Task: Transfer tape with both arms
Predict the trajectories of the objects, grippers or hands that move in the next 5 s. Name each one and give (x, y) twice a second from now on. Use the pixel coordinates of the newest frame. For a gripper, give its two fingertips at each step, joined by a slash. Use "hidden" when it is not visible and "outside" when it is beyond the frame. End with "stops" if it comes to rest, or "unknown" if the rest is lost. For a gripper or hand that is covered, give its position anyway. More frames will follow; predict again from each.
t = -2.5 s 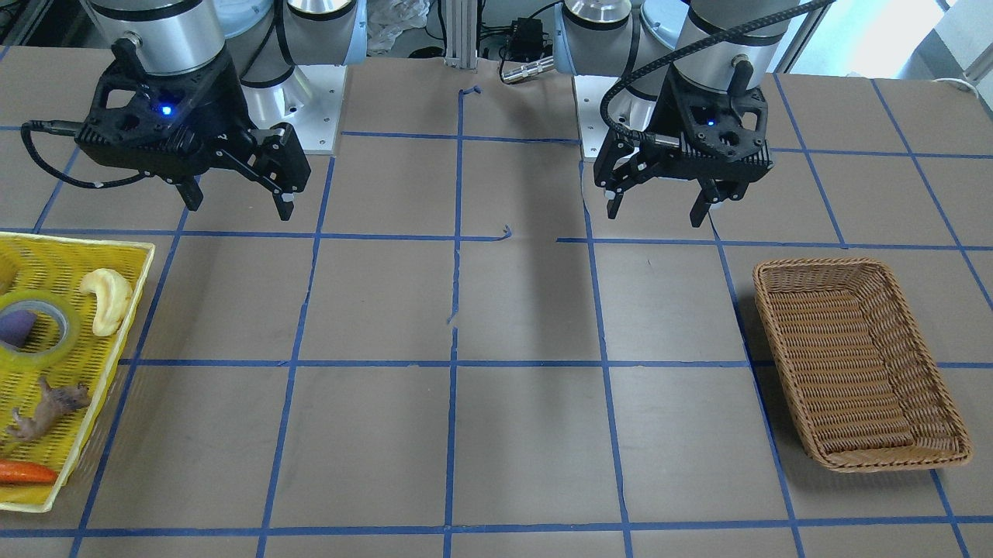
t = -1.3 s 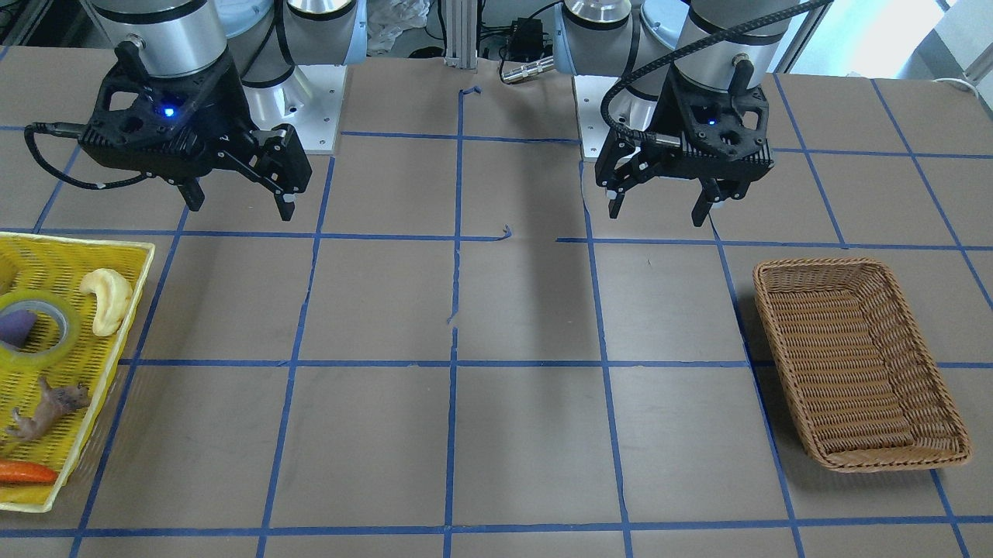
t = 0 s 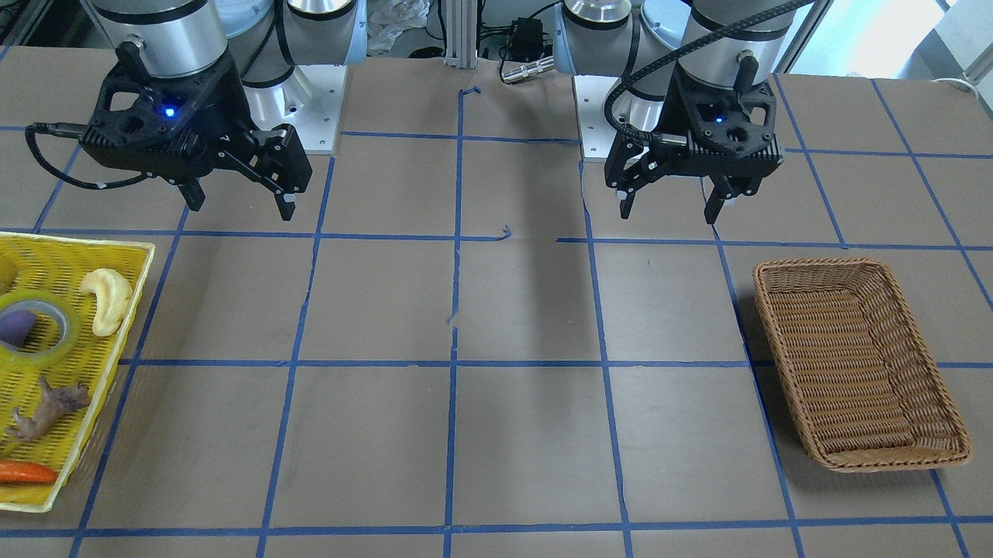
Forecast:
yellow tape roll: (34, 330) (34, 330) (34, 330) (34, 330) (34, 330) (34, 330) (31, 327) (26, 322) (21, 317) (89, 346) (185, 377)
robot's right gripper: (286, 214)/(203, 206) (286, 215)/(204, 206) (283, 216)/(200, 207) (194, 248)/(109, 238) (93, 289)/(7, 282) (64, 309)/outside (36, 316)/outside outside outside outside (192, 380)/(175, 382)

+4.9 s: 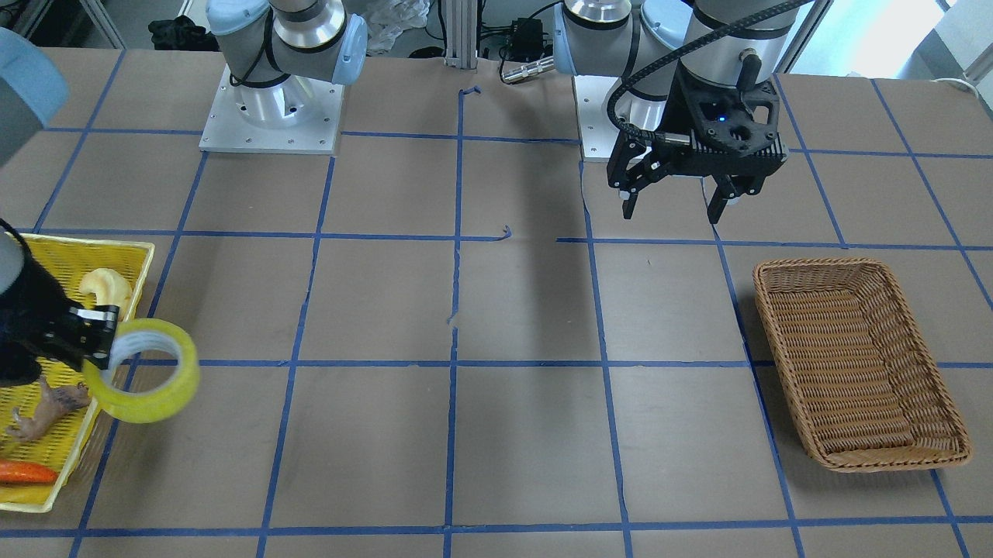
yellow tape roll: (144, 370) (302, 395) (416, 406) (441, 392) (450, 387) (450, 387) (450, 387) (450, 387) (450, 387) (450, 387) (540, 387)
robot's left gripper: (707, 219)/(630, 215) (707, 219)/(630, 215) (710, 219)/(632, 215) (711, 219)/(633, 215) (714, 221)/(635, 217) (729, 260)/(650, 261) (658, 342)/(586, 346) (551, 366)/(485, 370) (507, 384)/(447, 385) (504, 390)/(454, 393) (489, 391)/(476, 391)
robot's right gripper: (136, 370)/(117, 372) (334, 398)/(318, 399) (421, 383)/(408, 385) (437, 374)/(407, 378) (398, 363)/(332, 367) (320, 295)/(239, 293) (309, 244)/(225, 243) (305, 230)/(221, 228) stops

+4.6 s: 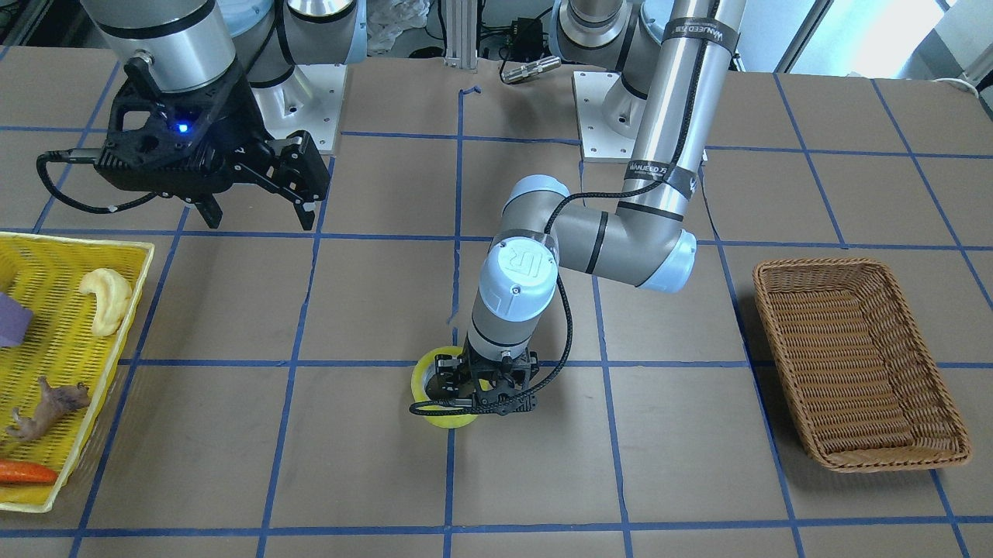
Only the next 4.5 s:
yellow tape roll: (450, 387) (560, 387) (670, 387) (748, 384) (791, 378) (835, 372) (847, 370) stops
robot's left gripper: (499, 390)/(454, 392) (501, 392)/(487, 392) (651, 394)/(637, 395) (857, 374)/(842, 373) (908, 364)/(895, 362) (893, 369)/(874, 367) (948, 347)/(883, 343) (807, 280)/(735, 281) (730, 244)/(653, 244) (697, 235)/(619, 233)

